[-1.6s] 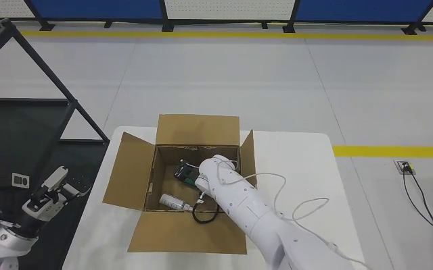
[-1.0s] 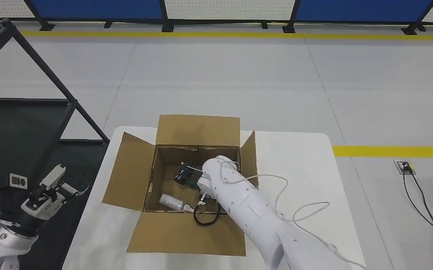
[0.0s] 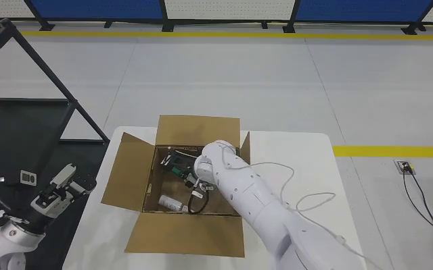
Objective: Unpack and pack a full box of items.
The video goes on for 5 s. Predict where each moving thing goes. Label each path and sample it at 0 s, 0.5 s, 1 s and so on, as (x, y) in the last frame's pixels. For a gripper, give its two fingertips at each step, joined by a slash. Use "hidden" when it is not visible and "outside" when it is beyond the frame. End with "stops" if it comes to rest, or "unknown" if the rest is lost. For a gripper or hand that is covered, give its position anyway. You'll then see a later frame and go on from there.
green-handled ratchet wrench: (195, 183) (200, 167) (205, 151) (269, 169) (313, 217) (314, 220) (318, 223) (321, 224) (321, 224) hidden hidden
robot's left gripper: (91, 177)/(70, 166) (98, 177)/(80, 166) (102, 178)/(87, 167) (116, 178)/(106, 167) (119, 174)/(110, 164) (119, 174)/(110, 163) (117, 174)/(107, 163) (116, 174)/(106, 164) (105, 170)/(91, 157) (75, 166)/(46, 152) (61, 172)/(22, 158)
robot's right gripper: (187, 181)/(188, 179) (166, 162)/(167, 160) (186, 158)/(187, 156) (274, 154)/(276, 153) (308, 218)/(309, 218) (310, 222)/(312, 222) (316, 226)/(318, 227) (310, 221)/(333, 231) (299, 195)/(346, 198) (215, 173)/(264, 134) (159, 177)/(183, 129)

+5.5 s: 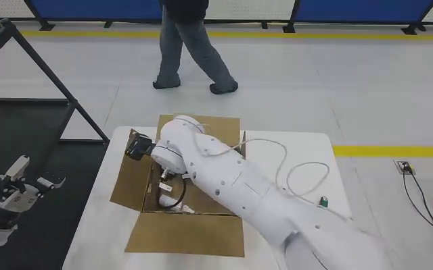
robot's left gripper: (61, 171)/(22, 157) (73, 173)/(44, 158) (83, 175)/(60, 159) (83, 176)/(59, 160) (78, 176)/(53, 159) (77, 176)/(52, 158) (77, 176)/(52, 158) (78, 177)/(52, 160) (75, 178)/(48, 162) stops
robot's right gripper: (161, 187)/(183, 148) (165, 189)/(187, 154) (170, 203)/(191, 169) (171, 218)/(189, 183) (172, 225)/(190, 190) (173, 223)/(189, 194) (173, 223)/(189, 193) (170, 226)/(189, 192) (174, 223)/(188, 197) (177, 205)/(182, 197) (178, 198)/(182, 190)

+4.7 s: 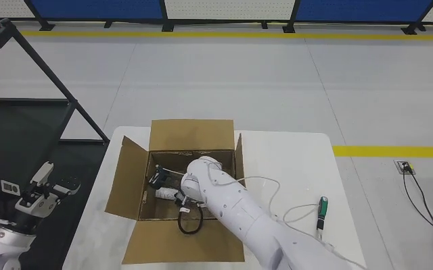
small white spray bottle: (173, 195) (178, 197) (184, 196) (189, 190) (209, 188) (285, 207) (303, 219) (292, 219) (289, 220) stops
robot's left gripper: (74, 179)/(47, 163) (79, 178)/(53, 163) (87, 176)/(64, 162) (87, 178)/(65, 164) (93, 184)/(73, 172) (100, 186)/(83, 174) (111, 187)/(100, 175) (109, 184)/(96, 172) (110, 184)/(98, 172) (109, 185)/(96, 173) (95, 182)/(76, 171)
robot's right gripper: (177, 201)/(181, 193) (179, 202)/(183, 194) (191, 208)/(198, 197) (194, 202)/(202, 192) (204, 194)/(215, 185) (295, 194)/(306, 194) (292, 227)/(301, 228) (289, 225)/(298, 228) (281, 225)/(315, 235) (273, 220)/(309, 221) (242, 216)/(280, 205)

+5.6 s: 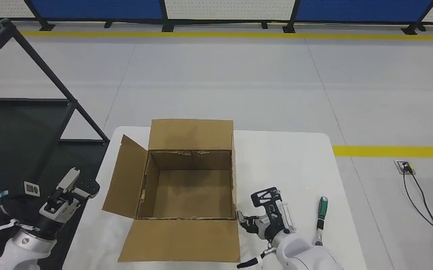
small white spray bottle: (287, 221) (287, 221) (287, 221) (287, 221) (287, 221) (287, 221) (289, 213) (285, 187) (250, 172) (219, 168) hidden
robot's left gripper: (93, 182)/(74, 170) (93, 181)/(74, 169) (100, 184)/(82, 172) (97, 185)/(79, 174) (98, 186)/(81, 174) (97, 184)/(80, 173) (96, 184)/(78, 172) (89, 183)/(68, 172) (73, 187)/(43, 177) (74, 188)/(47, 178) (74, 188)/(47, 178)
robot's right gripper: (230, 217)/(268, 203) (262, 217)/(306, 204) (260, 226)/(303, 207) (267, 214)/(305, 201) (277, 231)/(312, 217) (274, 229)/(307, 219) (285, 223)/(292, 220) (281, 192)/(290, 188) (234, 176)/(244, 169) (224, 178)/(234, 170) (177, 171)/(184, 162)

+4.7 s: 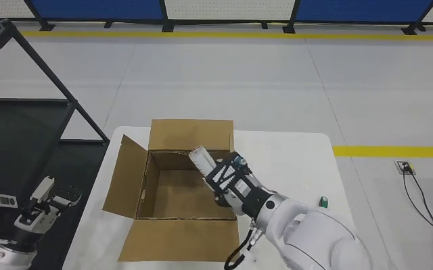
cardboard box: (183, 190) (183, 190) (183, 190) (197, 184) (196, 194) (192, 195) (188, 196) stops
small white spray bottle: (208, 167) hidden (186, 182) hidden hidden hidden hidden hidden (167, 211) stops
robot's left gripper: (74, 188)/(47, 178) (74, 188)/(47, 178) (74, 188)/(47, 178) (74, 188)/(47, 178) (74, 188)/(47, 178) (74, 188)/(48, 178) (74, 188)/(48, 178) (87, 198)/(68, 194) (93, 213)/(84, 234) (90, 208)/(91, 238) (116, 230)/outside
robot's right gripper: (205, 177)/(214, 168) (171, 174)/(177, 166) (185, 187)/(191, 181) (195, 192)/(201, 187) (184, 194)/(189, 188) (167, 206)/(186, 179) (139, 210)/(160, 169) (145, 203)/(176, 155) (175, 185)/(220, 145) (176, 187)/(221, 146) (193, 183)/(238, 140)

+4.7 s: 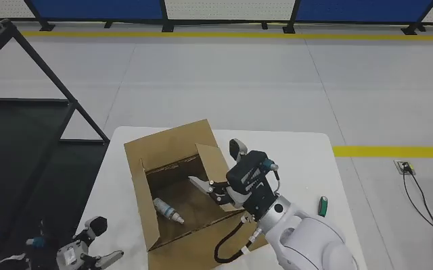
cardboard box: (186, 197) (186, 197) (185, 194) (184, 191) (183, 188) (183, 188) (183, 188) (183, 188) (181, 188) stops
small white spray bottle: (167, 211) (167, 211) (167, 204) (166, 197) (166, 191) stops
robot's left gripper: (102, 217)/(121, 256) (121, 228)/(147, 268) (126, 219)/(156, 254) (112, 211)/(147, 238) (96, 212)/(134, 234) (59, 218)/(102, 245) (96, 201)/(140, 231) (104, 194)/(149, 220) (108, 188)/(152, 210) (83, 192)/(131, 207) (50, 206)/(102, 212)
robot's right gripper: (186, 184)/(232, 142) (195, 182)/(239, 138) (197, 186)/(240, 141) (202, 191)/(243, 145) (209, 196)/(249, 152) (207, 194)/(245, 150) (211, 206)/(248, 163) (196, 218)/(231, 176) (198, 216)/(235, 182) (204, 207)/(246, 178) (228, 187)/(278, 172)

